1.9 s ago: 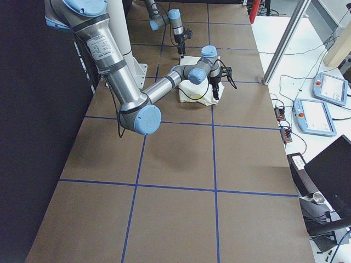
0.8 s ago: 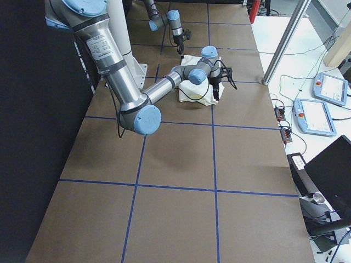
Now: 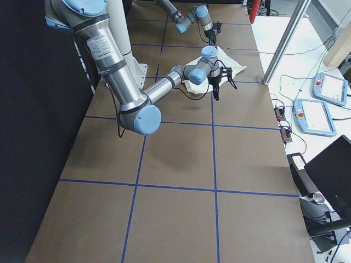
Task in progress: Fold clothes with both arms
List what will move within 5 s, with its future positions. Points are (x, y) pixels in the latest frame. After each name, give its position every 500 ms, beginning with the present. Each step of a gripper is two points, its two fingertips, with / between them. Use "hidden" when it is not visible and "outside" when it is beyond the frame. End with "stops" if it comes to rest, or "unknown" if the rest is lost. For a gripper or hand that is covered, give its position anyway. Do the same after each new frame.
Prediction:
cream cloth garment: (213, 71) (217, 71) (220, 71) stops
robot's left gripper: (217, 49)/(217, 50) (236, 54)/(236, 54) (240, 48)/(239, 51) (235, 40)/(233, 47) (235, 40)/(232, 46) (234, 40)/(232, 46) (233, 40)/(231, 47) (233, 40)/(231, 47) (233, 40)/(231, 47) (233, 40)/(231, 47) (230, 42)/(229, 48)
robot's right gripper: (218, 89)/(218, 100) (218, 88)/(218, 99) (215, 84)/(215, 95) (211, 74)/(211, 83) (201, 72)/(204, 78) (192, 75)/(196, 78) (192, 79)/(195, 80) (194, 80)/(194, 80) (193, 83)/(193, 83) (193, 78)/(197, 83) (193, 70)/(193, 80)

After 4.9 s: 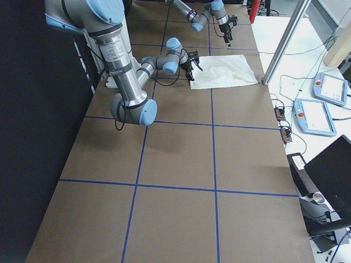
robot's left gripper: (231, 41)/(230, 47) (216, 46)/(216, 50) (198, 51)/(201, 52) (191, 58)/(195, 58) (187, 61)/(190, 62) (187, 62)/(189, 63) stops
robot's right gripper: (193, 71)/(194, 80) (196, 67)/(193, 78) (206, 67)/(201, 78) (208, 67)/(202, 78) (208, 67)/(202, 78) (208, 68)/(202, 79) (204, 70)/(198, 80) (198, 75)/(192, 83) (197, 77)/(191, 85) stops

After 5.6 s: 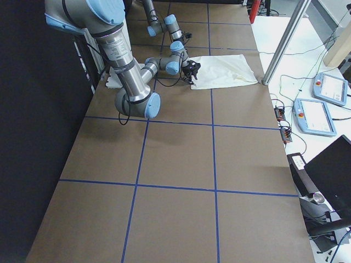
cream cloth garment: (222, 72) (222, 72) (222, 72) (218, 70) (203, 71) (187, 74) (190, 77) (193, 79) stops
robot's left gripper: (187, 62)/(187, 62) (187, 62)/(187, 62) (187, 62)/(187, 62) (186, 58)/(186, 58) (179, 46)/(179, 46) (171, 40)/(171, 40) (181, 47)/(181, 47) (195, 52)/(195, 52) (200, 59)/(200, 59) (200, 60)/(201, 61) (203, 49)/(204, 54)
robot's right gripper: (196, 80)/(193, 84) (197, 81)/(193, 85) (196, 82)/(196, 83) (195, 77)/(195, 78) (173, 66)/(173, 66) (167, 64)/(167, 64) (182, 71)/(182, 71) (196, 76)/(196, 77) (201, 82)/(200, 82) (201, 83)/(200, 84) (201, 72)/(197, 80)

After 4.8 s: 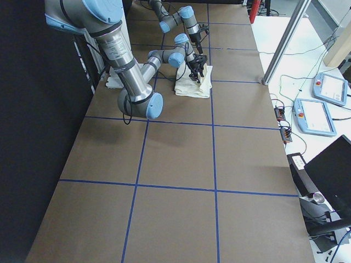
robot's left gripper: (202, 54)/(203, 58) (204, 47)/(204, 52) (204, 47)/(204, 51) (203, 47)/(203, 51) (202, 49)/(201, 53) (192, 57)/(191, 59) (186, 62)/(188, 64) (186, 64)/(187, 67) (185, 65)/(187, 67) (195, 58)/(196, 60) (208, 55)/(207, 58)
robot's right gripper: (203, 77)/(199, 83) (195, 71)/(192, 80) (198, 78)/(195, 87) (212, 87)/(209, 94) (224, 85)/(222, 93) (223, 80)/(221, 89) stops

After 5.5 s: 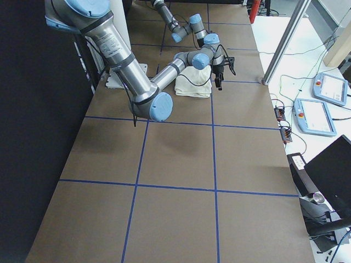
robot's left gripper: (210, 60)/(209, 63) (209, 64)/(209, 65) (209, 64)/(209, 64) (212, 63)/(212, 63) (215, 59)/(215, 60) (220, 41)/(218, 45) (224, 15)/(220, 21) outside/(217, 1) outside outside outside
robot's right gripper: (222, 81)/(220, 90) (222, 81)/(220, 90) (222, 81)/(220, 90) (222, 81)/(220, 91) (221, 81)/(220, 90) (225, 88)/(227, 98) (230, 117)/(236, 130) (216, 159)/(223, 176) (197, 185)/(200, 205) (193, 181)/(193, 201) (193, 179)/(194, 200)

